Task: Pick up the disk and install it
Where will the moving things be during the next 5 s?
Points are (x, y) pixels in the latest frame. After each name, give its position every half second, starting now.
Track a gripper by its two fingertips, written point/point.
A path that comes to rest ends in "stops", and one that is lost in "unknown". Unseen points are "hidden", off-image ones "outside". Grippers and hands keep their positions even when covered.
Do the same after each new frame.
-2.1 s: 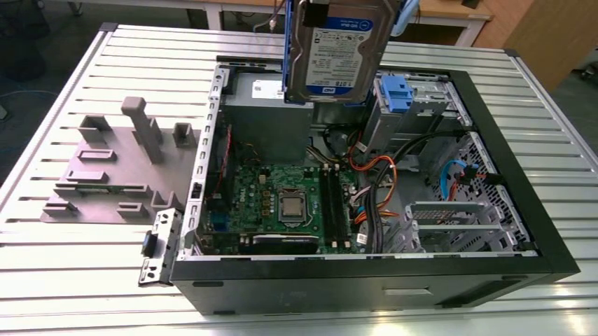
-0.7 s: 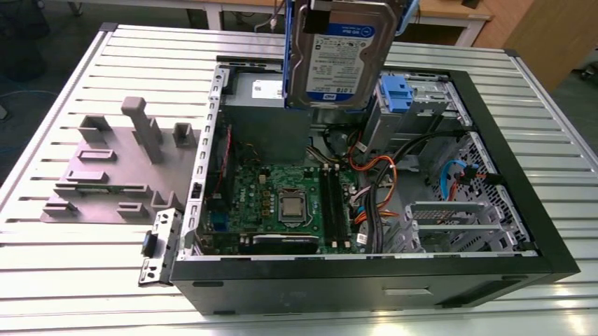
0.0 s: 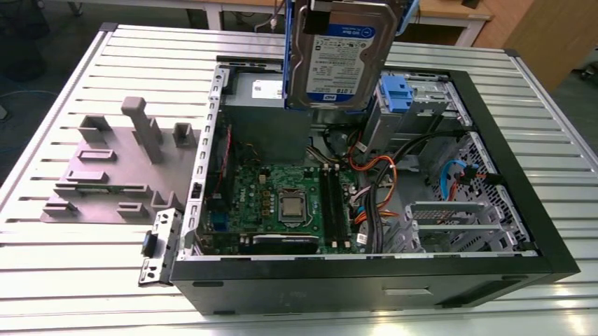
hard drive in blue caddy: (339, 51) (339, 52) (340, 54) (342, 59) (344, 68) (347, 80) (352, 91) (366, 95) (379, 99) (389, 104) (391, 109)
gripper: (312, 16)/(315, 30) (313, 16)/(315, 31) (313, 18)/(315, 33) (314, 23)/(316, 38) (315, 31)/(317, 48) (316, 44)/(319, 62) (318, 53)/(321, 73) (337, 56)/(340, 76) (355, 59)/(359, 79) (359, 70)/(364, 91) (361, 78)/(367, 100)

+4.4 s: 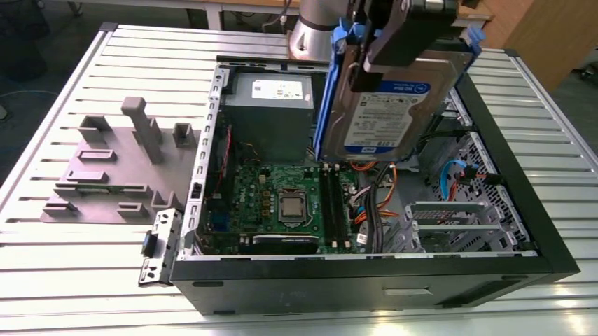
hard drive in blue caddy: (389, 104) (391, 108) (392, 112) (394, 117) (399, 120) (409, 121) (419, 122) (425, 127) (432, 131) (438, 136) (444, 140)
gripper: (358, 68)/(363, 88) (361, 78)/(367, 100) (361, 78)/(367, 100) (362, 79)/(367, 101) (363, 81)/(369, 103) (373, 82)/(380, 104) (390, 83)/(397, 105) (394, 90)/(402, 112) (401, 99)/(409, 123) (414, 105)/(423, 129) (414, 105)/(423, 129)

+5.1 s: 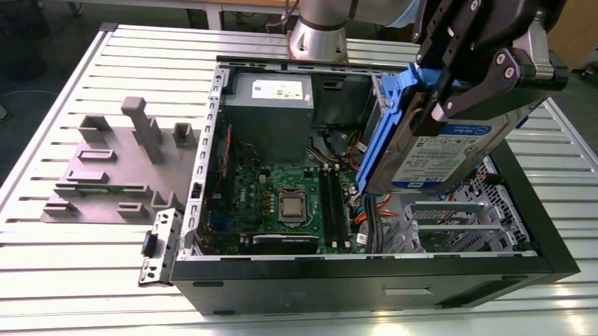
hard drive in blue caddy: (446, 141) (451, 143) (457, 145) (463, 147) (468, 149) (474, 155) (480, 160) (486, 166) (488, 170) (488, 174) (487, 177)
gripper: (414, 105)/(423, 129) (414, 106)/(423, 129) (419, 108)/(428, 132) (433, 112)/(442, 136) (445, 119)/(455, 142) (456, 124)/(466, 148) (464, 130)/(475, 153) (470, 135)/(481, 158) (476, 140)/(487, 163) (480, 144)/(491, 167) (479, 148)/(490, 171)

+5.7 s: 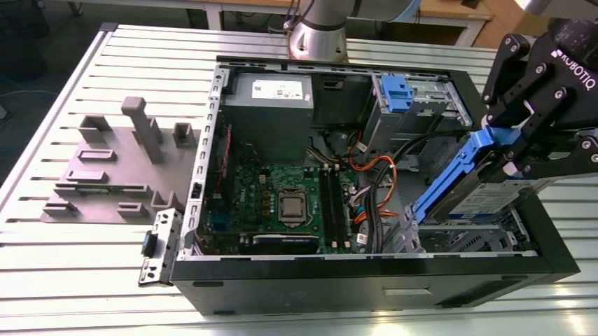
hard drive in blue caddy: (487, 182) (487, 182) (487, 182) (487, 182) (488, 180) (488, 180) (486, 183) (483, 184) (483, 184) (483, 184) (460, 206)

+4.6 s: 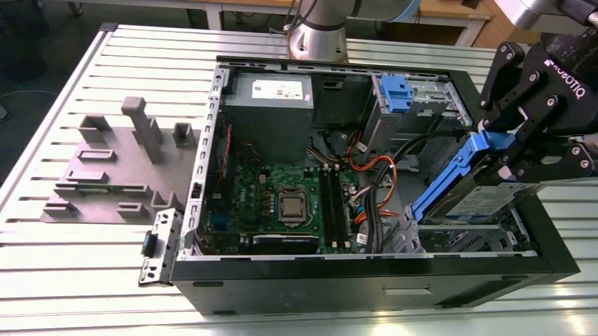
hard drive in blue caddy: (483, 184) (454, 212) (436, 229) stops
gripper: (476, 157)/(486, 180) (475, 154)/(488, 183) (474, 155)/(488, 184) (473, 156)/(486, 185) (471, 160)/(483, 187) (470, 173)/(474, 184) (468, 183)/(468, 184) (463, 188)/(463, 188) (459, 192)/(459, 193) (449, 196)/(449, 197) (442, 200)/(443, 200)

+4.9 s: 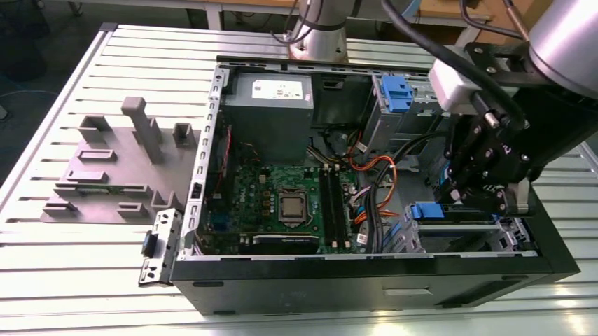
gripper: (443, 199)/(443, 200) (439, 202)/(439, 203) (437, 205)/(437, 206) (436, 207)/(436, 207) (437, 208)/(437, 209) (437, 208)/(437, 209) (437, 208)/(437, 209) (441, 208)/(441, 209) (443, 205)/(443, 206) (448, 199)/(448, 200) (458, 198)/(458, 198)

